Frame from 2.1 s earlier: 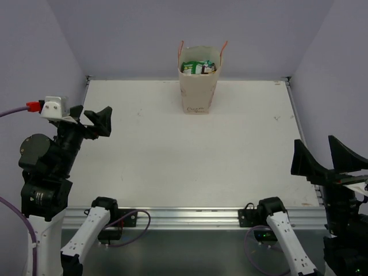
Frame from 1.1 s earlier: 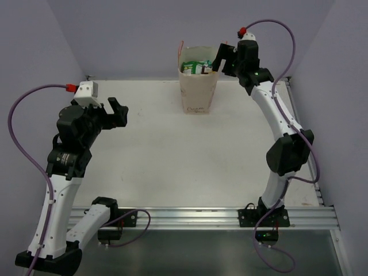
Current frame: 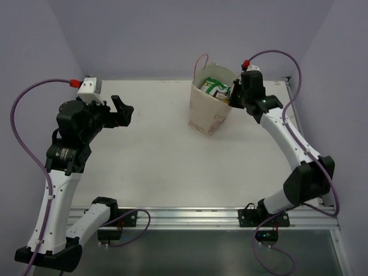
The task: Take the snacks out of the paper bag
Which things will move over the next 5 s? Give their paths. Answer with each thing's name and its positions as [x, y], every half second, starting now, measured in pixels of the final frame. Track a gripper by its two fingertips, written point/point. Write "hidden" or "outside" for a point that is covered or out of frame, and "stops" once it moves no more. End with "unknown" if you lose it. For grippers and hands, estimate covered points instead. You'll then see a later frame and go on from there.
paper bag: [212, 99] [226, 127] [232, 131] [226, 131] [217, 135] [212, 140] stops
brown chocolate bar: [223, 95] [236, 125] [241, 127] [235, 126] [224, 128] [218, 132] [217, 131] [214, 129] [214, 129] [194, 119] [157, 111]
yellow M&M's packet: [226, 100] [243, 128] [248, 131] [242, 129] [233, 130] [227, 132] stops
green snack packet: [214, 89] [222, 119] [227, 123] [220, 124] [210, 130] [204, 137] [204, 139] [204, 140] [205, 143] [207, 141] [206, 137]
teal Fox's candy packet: [228, 90] [239, 114] [241, 114] [233, 112] [221, 113] [216, 117] hidden hidden hidden hidden [205, 119]
robot's left gripper: [111, 107]/[133, 108] [120, 104]/[141, 105] [126, 104]/[146, 106] [147, 108]/[165, 115] [177, 107]/[196, 118] [201, 120]/[219, 125] [198, 124]/[215, 126] [198, 128]/[212, 127] [211, 129]/[215, 129] [209, 128]/[209, 128] [139, 104]/[139, 104]
robot's right gripper: [230, 99]/[230, 99] [251, 124]/[251, 124] [255, 115]/[259, 116] [245, 106]/[245, 106] [226, 107]/[226, 107] [226, 110]/[226, 110] [225, 108]/[225, 108] [214, 103]/[214, 103] [211, 105]/[212, 104] [214, 106]/[214, 106] [217, 105]/[217, 105]

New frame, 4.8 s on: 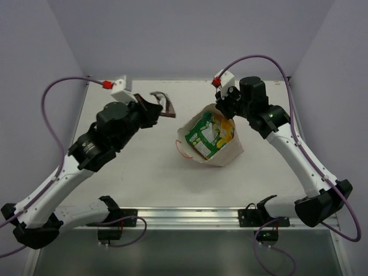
brown chocolate bar: [164, 105] [144, 125] [137, 143] [137, 143] [137, 143] [137, 143] [137, 143] [137, 143] [137, 143] [137, 143] hidden
yellow M&M's packet: [225, 130] [225, 131] [225, 131] [225, 131] [226, 131] [226, 131] [226, 129] [213, 125] [156, 105] [158, 126] [158, 126]
robot's left gripper: [163, 107]/[163, 107] [143, 122]/[143, 122] [164, 114]/[180, 111] [212, 140]/[224, 139] [220, 138]/[229, 137] [217, 135]/[226, 133] [218, 132]/[228, 128] [218, 130]/[218, 130] [142, 97]/[142, 97] [150, 116]/[168, 111] [210, 127]/[229, 129]

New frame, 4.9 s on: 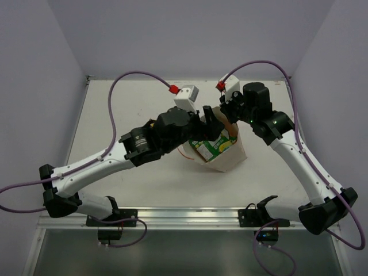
green snack packet: [211, 141] [214, 143] [207, 135] [161, 100] [139, 105] [121, 119] [117, 122] [117, 122] [117, 122] [117, 122] hidden
green snack packet: hidden hidden hidden [217, 140] [217, 141] [216, 141] [215, 146] [215, 146] [196, 121] [178, 113] [180, 99]
teal Fox's candy packet: hidden hidden hidden [206, 128] [206, 129] [205, 129] hidden hidden [202, 134] stops
robot's left gripper: [204, 123]/[223, 124] [206, 132]/[223, 133] [209, 133]/[209, 133] [163, 86]/[163, 86] [117, 111]/[126, 107] [182, 114]/[199, 116] [204, 136]/[223, 138] [211, 136]/[217, 136] [201, 121]/[201, 121] [155, 82]/[155, 82] [163, 94]/[179, 94]

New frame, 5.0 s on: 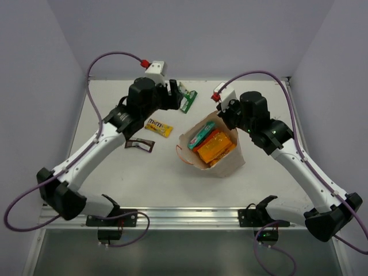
teal Fox's candy packet: [201, 135] [200, 138] hidden hidden hidden hidden [190, 97] hidden [144, 104] stops
red-orange Fox's candy packet: [206, 141] [205, 142] [207, 142] [208, 140] [205, 140] [203, 139] [205, 138] [206, 137] [206, 137] [203, 136] [201, 132]
orange snack pouch: [214, 147] [212, 148] [215, 146] [215, 146] [212, 145] [210, 145] [211, 143] [214, 143] [214, 143] [211, 142] [208, 139]
orange snack pouch: [223, 155] [219, 157] [220, 155] [221, 154] [220, 153] [220, 153] [223, 151] [225, 150] [225, 150] [218, 150] [215, 148]
robot's left gripper: [167, 94]/[183, 96] [203, 124]/[214, 135] [200, 129]/[210, 137] [196, 131]/[208, 139] [191, 125]/[203, 132] [196, 128]/[196, 128] [183, 95]/[183, 95] [135, 78]/[135, 78] [142, 93]/[158, 95] [165, 83]/[183, 93] [193, 122]/[206, 130]
robot's right gripper: [221, 112]/[221, 112] [218, 114]/[218, 114] [220, 113]/[220, 113] [218, 113]/[218, 113] [216, 114]/[217, 114] [215, 115]/[215, 115] [221, 111]/[221, 111] [225, 111]/[225, 111] [223, 112]/[223, 112] [220, 108]/[220, 108] [215, 104]/[215, 104]

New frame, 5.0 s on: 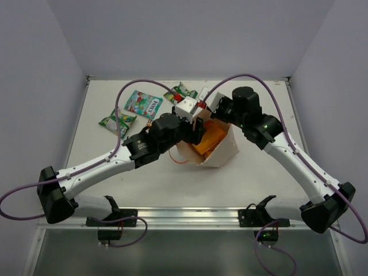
paper bag: [208, 140] [210, 137] [208, 143] [207, 144] [207, 144] [208, 144] [209, 144] [209, 144] [209, 143] [216, 139] [219, 139]
red-orange Fox's candy packet: [201, 132] [202, 127] [199, 132] [198, 133] [198, 133] [198, 135] [199, 135] [198, 132] [196, 130] [183, 102] [128, 122]
orange snack pouch: [208, 139] [210, 133] [207, 140] [206, 141] [207, 141] [206, 143] [206, 143] [205, 143] [205, 144] [213, 140] [217, 139]
orange snack pouch: [214, 148] [215, 142] [213, 148] [212, 150] [212, 149] [217, 149] [217, 149] [218, 150] [220, 149] [226, 145] [227, 146]
robot's left gripper: [193, 122]/[206, 129] [169, 127]/[184, 132] [186, 136]/[197, 143] [193, 140]/[202, 146] [198, 140]/[206, 146] [186, 132]/[196, 136] [189, 134]/[199, 138] [189, 131]/[196, 133] [193, 129]/[193, 129] [172, 95]/[172, 95] [149, 112]/[149, 112]
robot's right gripper: [215, 104]/[215, 104] [216, 100]/[216, 100] [207, 106]/[207, 106] [206, 106]/[206, 106] [206, 107]/[206, 106] [206, 111]/[206, 111] [206, 113]/[206, 113] [205, 115]/[205, 115] [206, 115]/[206, 115] [223, 110]/[223, 110] [234, 109]/[234, 109]

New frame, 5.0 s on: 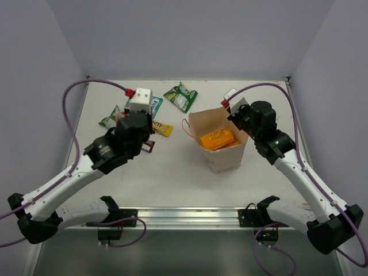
paper bag: [219, 139] [213, 140] [210, 139] [212, 136] [210, 140] [210, 140] [210, 139] [214, 137] [218, 133] stops
red-orange Fox's candy packet: [128, 122] [165, 152] [175, 160] stops
orange snack pouch: [217, 139] [213, 141] [210, 139] [212, 134] [211, 141] [210, 137] [209, 135] [205, 130] [177, 106] [125, 138] [112, 159]
orange snack pouch: [227, 146] [220, 149] [218, 147] [218, 142] [216, 147] [217, 147] [219, 145] [220, 143] [226, 141] [226, 143] [223, 145]
robot's left gripper: [149, 113]/[149, 113] [162, 118]/[181, 125] [194, 118]/[208, 130] [200, 133]/[211, 146] [202, 131]/[214, 142] [197, 123]/[207, 129] [205, 127]/[214, 134] [205, 127]/[205, 127] [179, 98]/[179, 98] [105, 119]/[105, 119] [105, 126]/[125, 121]
robot's right gripper: [234, 109]/[234, 109] [230, 110]/[230, 110] [220, 103]/[220, 103] [218, 100]/[218, 100] [213, 104]/[213, 104] [214, 108]/[214, 108] [214, 108]/[214, 108] [216, 108]/[216, 108] [227, 106]/[227, 106] [233, 107]/[233, 107] [233, 102]/[233, 102]

